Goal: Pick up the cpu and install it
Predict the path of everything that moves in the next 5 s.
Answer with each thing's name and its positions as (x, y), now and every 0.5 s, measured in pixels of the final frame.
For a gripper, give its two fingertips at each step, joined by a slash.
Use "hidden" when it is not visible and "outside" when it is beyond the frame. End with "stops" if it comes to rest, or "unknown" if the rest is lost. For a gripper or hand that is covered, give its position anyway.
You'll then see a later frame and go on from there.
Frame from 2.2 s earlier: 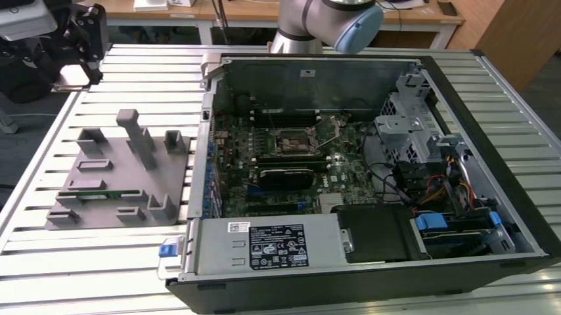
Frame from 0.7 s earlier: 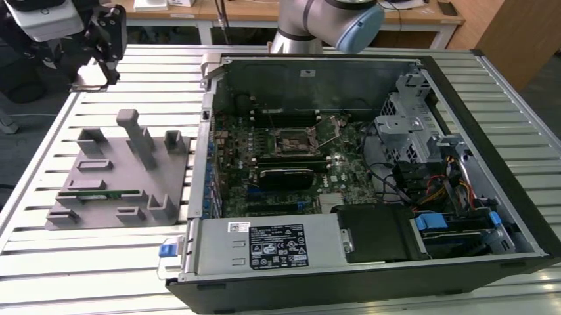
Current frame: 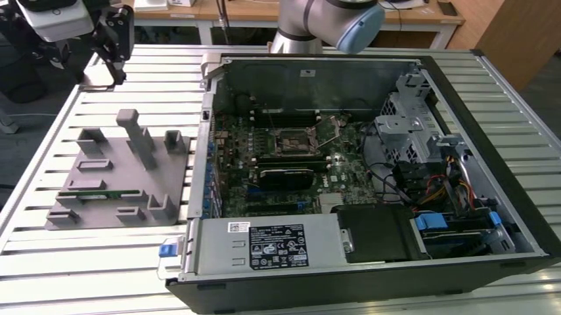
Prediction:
silver square CPU: (98, 78) (104, 78) (109, 78) (115, 78) (120, 78) (126, 78) (132, 78) (139, 78) (144, 78) (150, 79) (157, 79)
gripper: (124, 86)/(90, 85) (129, 86)/(95, 85) (134, 86)/(100, 85) (140, 86)/(106, 85) (145, 86)/(111, 86) (150, 86)/(116, 86) (154, 87)/(121, 86) (161, 87)/(128, 86) (168, 87)/(135, 86) (174, 87)/(141, 87) (179, 87)/(147, 87)

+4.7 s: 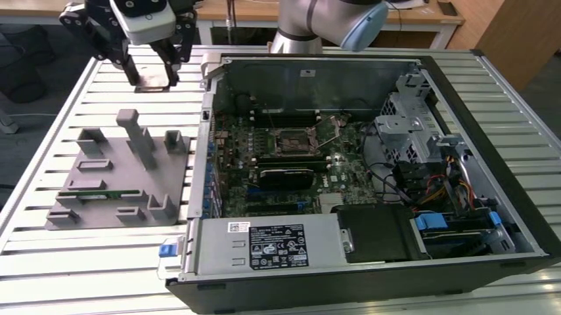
silver square CPU: (153, 79) (160, 79) (165, 79) (171, 79) (177, 80) (185, 80) (191, 81) (197, 81) (202, 81) (208, 81) (214, 81)
gripper: (176, 87)/(143, 87) (182, 87)/(149, 87) (187, 88)/(155, 87) (193, 88)/(161, 87) (200, 88)/(167, 87) (206, 88)/(174, 88) (212, 89)/(180, 88) (217, 89)/(186, 88) (222, 89)/(191, 89) (227, 90)/(196, 89) (232, 90)/(201, 89)

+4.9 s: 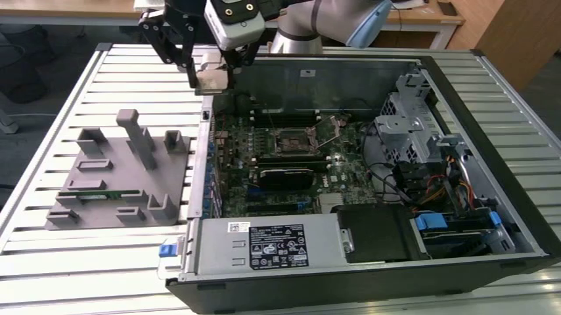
silver square CPU: (212, 81) (222, 81) (231, 81) (241, 81) (250, 81) (261, 81) (271, 80) (280, 80) (286, 80) (290, 80) (291, 80)
gripper: (231, 90)/(200, 89) (238, 90)/(207, 89) (247, 89)/(217, 89) (258, 88)/(228, 88) (266, 88)/(237, 88) (275, 88)/(246, 88) (285, 88)/(256, 87) (295, 87)/(267, 86) (301, 87)/(273, 87) stops

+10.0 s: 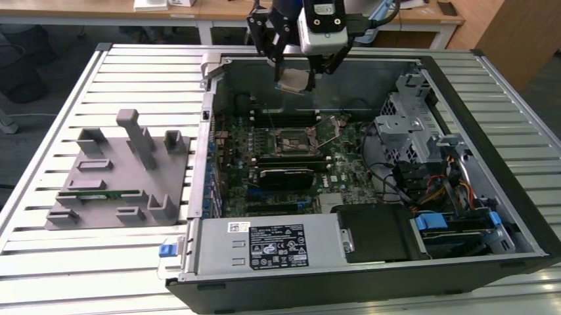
gripper: (308, 92)/(281, 84) (308, 93)/(282, 84) (309, 94)/(284, 84) (309, 95)/(285, 84) (309, 96)/(286, 84) (309, 97)/(288, 84) (309, 97)/(289, 83) stops

